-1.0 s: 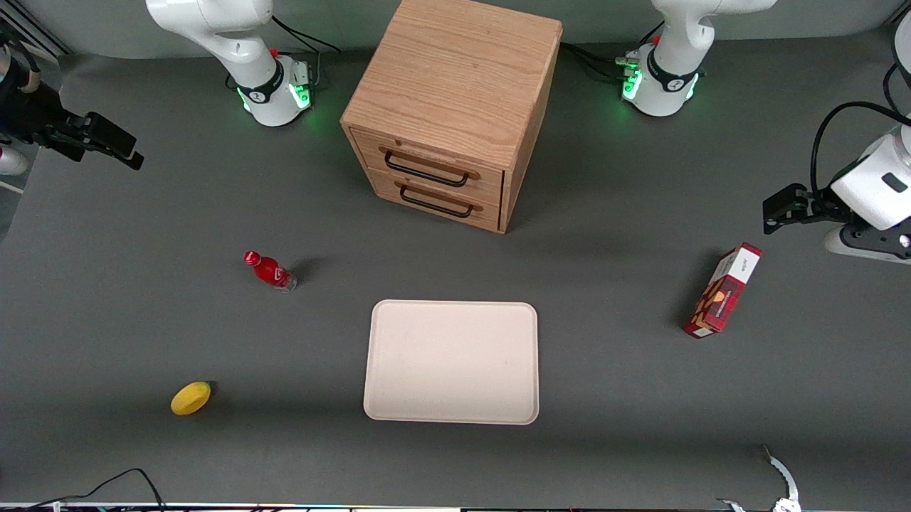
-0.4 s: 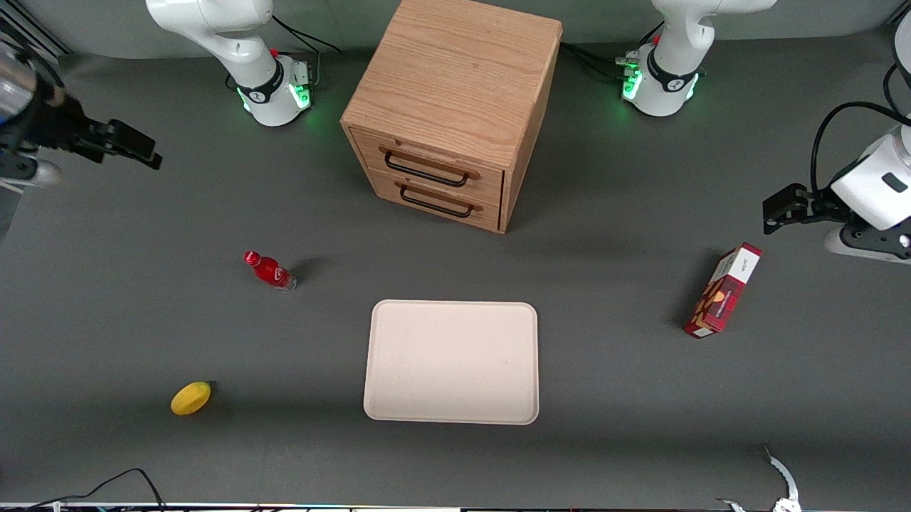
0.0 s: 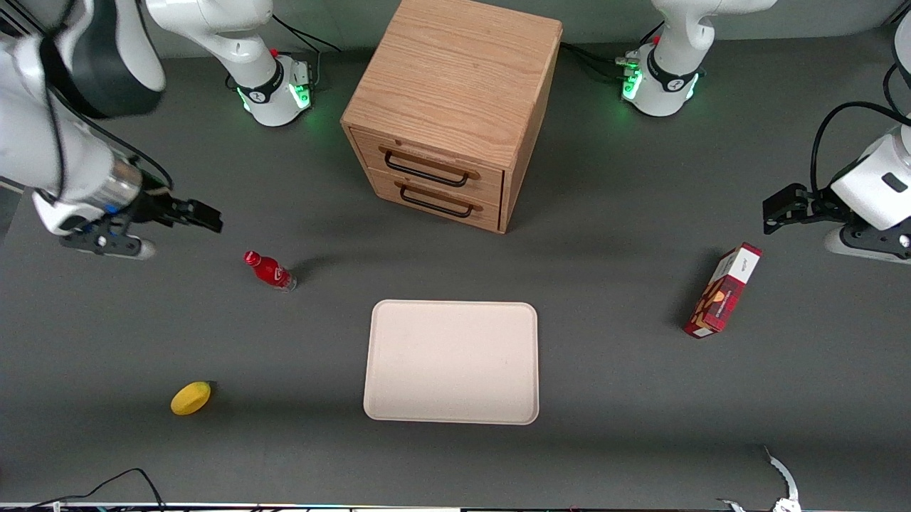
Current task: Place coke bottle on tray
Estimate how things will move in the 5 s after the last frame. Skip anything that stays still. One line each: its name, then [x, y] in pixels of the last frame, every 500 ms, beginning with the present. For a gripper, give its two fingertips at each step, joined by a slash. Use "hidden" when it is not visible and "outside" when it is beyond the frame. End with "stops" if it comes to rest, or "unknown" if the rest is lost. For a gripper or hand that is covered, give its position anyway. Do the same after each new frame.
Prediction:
red coke bottle: [270, 270] [270, 270] [270, 270] [267, 269] [246, 256] [213, 232] [279, 281] [339, 335] [381, 373] stops
gripper: [172, 220]/[217, 225] [222, 253]/[260, 258] [237, 260]/[266, 263] [249, 263]/[261, 264] [222, 246]/[236, 247] [151, 197]/[169, 197] [239, 258]/[255, 262] [335, 347]/[347, 355] [358, 362]/[370, 370] [362, 365]/[374, 373] [348, 357]/[381, 381]

